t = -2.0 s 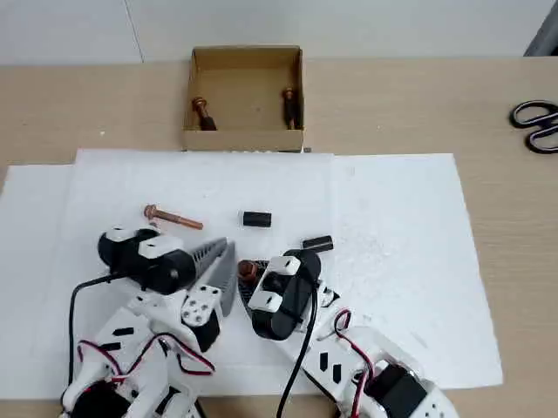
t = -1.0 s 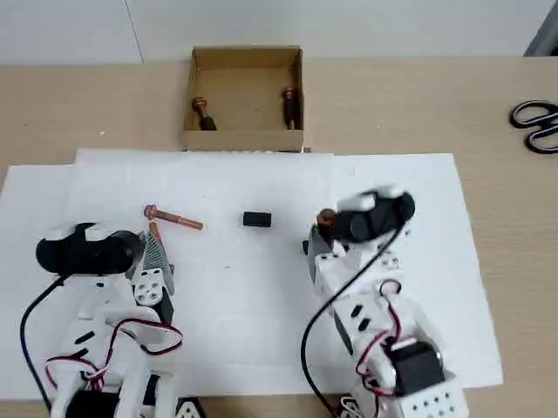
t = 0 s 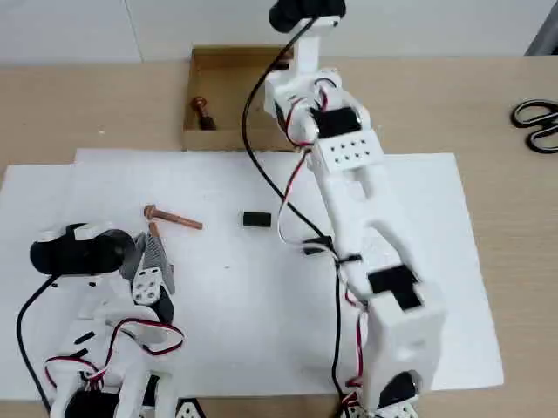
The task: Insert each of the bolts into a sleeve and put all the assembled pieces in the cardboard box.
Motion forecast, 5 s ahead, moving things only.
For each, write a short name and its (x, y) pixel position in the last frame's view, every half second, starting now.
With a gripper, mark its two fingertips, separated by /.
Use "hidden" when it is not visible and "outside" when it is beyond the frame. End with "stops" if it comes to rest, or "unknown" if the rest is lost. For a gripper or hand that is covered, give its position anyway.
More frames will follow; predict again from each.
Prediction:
copper bolt with black sleeve: (284, 70) (273, 77) (271, 95) (270, 110) stops
right gripper: (276, 77)/(295, 71) (265, 84)/(283, 77) (265, 98)/(288, 91) (267, 114)/(292, 106) (273, 144)/(290, 127) (266, 186)/(271, 164) (261, 216)/(258, 191) (257, 229)/(253, 204) (257, 230)/(254, 208) (257, 228)/(255, 210) (264, 220)/(265, 204)

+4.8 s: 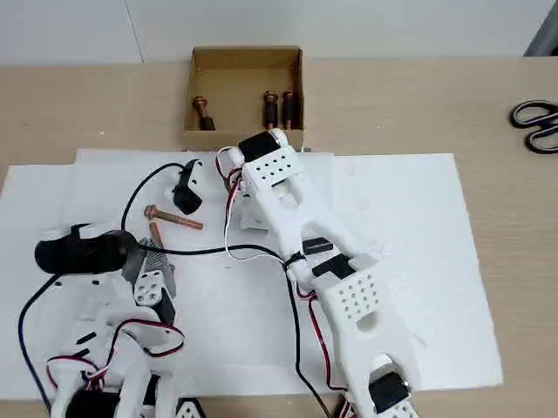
black sleeve: hidden hidden hidden hidden (403, 250) (405, 279) (421, 285) (435, 294) stops
left gripper: (145, 238)/(152, 238) (145, 238)/(152, 237) (145, 238)/(152, 237) (134, 221)/(142, 220) (125, 197)/(136, 195) (135, 159)/(155, 149) (133, 200)/(158, 180) (136, 218)/(160, 195) (138, 219)/(161, 196) (150, 222)/(171, 200) (154, 226)/(172, 206)
right gripper: (256, 227)/(255, 212) (277, 208)/(279, 193) (297, 189)/(303, 174) (350, 218)/(356, 203) (400, 256)/(405, 242) (403, 285)/(409, 270) (418, 290)/(425, 276) (432, 300)/(439, 286) stops

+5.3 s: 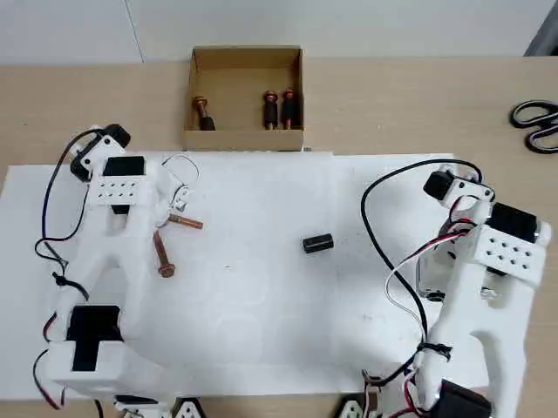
black sleeve: (435, 294) (435, 294) (435, 294) (435, 294) hidden hidden hidden hidden hidden (270, 270) (266, 271)
copper bolt: (173, 218) (173, 218) (171, 221) (169, 222) (174, 210) (184, 190) (193, 171) (213, 185) (208, 208) (209, 223) (223, 229)
left gripper: (155, 227)/(173, 209) (155, 225)/(172, 206) (157, 229)/(169, 213) (156, 223)/(166, 212) (161, 206)/(172, 199) (172, 182)/(183, 178) (182, 158)/(195, 157) (202, 172)/(217, 170) (194, 190)/(210, 187) (187, 208)/(206, 206) (202, 214)/(221, 212)
right gripper: (432, 300)/(439, 286) (432, 300)/(439, 286) (432, 300)/(439, 286) (432, 300)/(439, 286) (420, 288)/(430, 276) (402, 269)/(415, 260) (383, 250)/(400, 243) (344, 254)/(362, 246) (293, 273)/(310, 262) (266, 278)/(281, 264) (261, 279)/(276, 265)

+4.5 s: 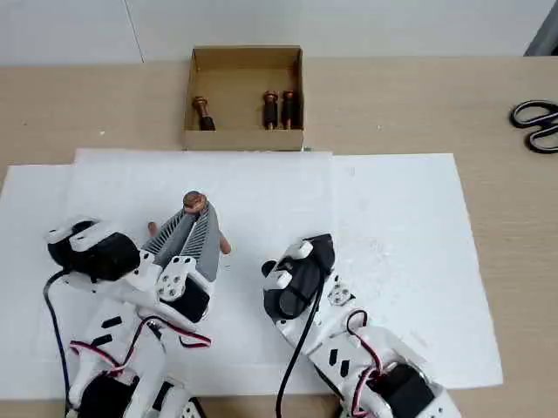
black sleeve: (270, 270) (266, 271) (262, 271) (258, 274) (259, 273) (259, 274) (258, 275) (258, 276) (285, 262) (311, 247) (320, 213)
copper bolt: (209, 223) (223, 229) (237, 236) (244, 243) (247, 254) (253, 266) (255, 269) (256, 271) (283, 257) (311, 243) (320, 209)
left gripper: (187, 208)/(206, 206) (202, 214)/(221, 212) (217, 220)/(236, 219) (228, 230)/(246, 229) (232, 246)/(250, 246) (241, 259)/(259, 263) (244, 259)/(261, 266) (247, 259)/(263, 269) (214, 250)/(227, 256) (180, 241)/(191, 244) (161, 237)/(170, 237)
right gripper: (266, 278)/(281, 264) (261, 279)/(276, 265) (256, 280)/(271, 265) (251, 283)/(266, 268) (251, 282)/(267, 267) (251, 282)/(267, 267) (252, 282)/(267, 267) (252, 282)/(268, 267) (277, 266)/(294, 256) (302, 251)/(321, 244) (310, 217)/(330, 212)

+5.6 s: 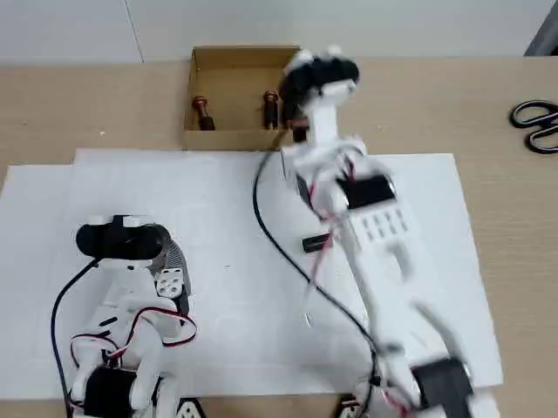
black sleeve: (300, 136) (273, 71) (264, 84) (250, 112) (248, 123) stops
copper bolt: (299, 132) (273, 68) (264, 82) (248, 109) (245, 118) stops
right gripper: (289, 144)/(310, 138) (264, 80)/(283, 72) (257, 92)/(275, 84) (244, 113)/(267, 102) (244, 115)/(270, 103) (245, 127)/(272, 118) (266, 183)/(286, 168) (298, 229)/(305, 204) (327, 256)/(322, 221) (330, 265)/(318, 228) (325, 261)/(316, 230)

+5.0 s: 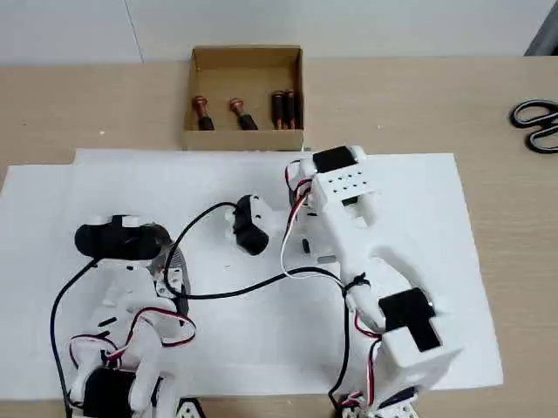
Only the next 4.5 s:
black sleeve: (317, 244) (317, 244) hidden hidden (330, 242) (401, 253) (434, 288) (446, 297) stops
left gripper: (165, 241)/(173, 242) (165, 241)/(173, 242) (165, 241)/(173, 242) (164, 240)/(173, 241) (160, 235)/(169, 235) (149, 227)/(158, 227) (133, 206)/(151, 202) (118, 219)/(137, 226) (129, 231)/(131, 253) (142, 238)/(145, 263)
right gripper: (325, 261)/(316, 230) (321, 256)/(315, 234) (318, 252)/(314, 236) (316, 248)/(313, 233) (330, 249)/(331, 233) (398, 259)/(404, 244) (429, 293)/(438, 280) (442, 302)/(451, 288) stops

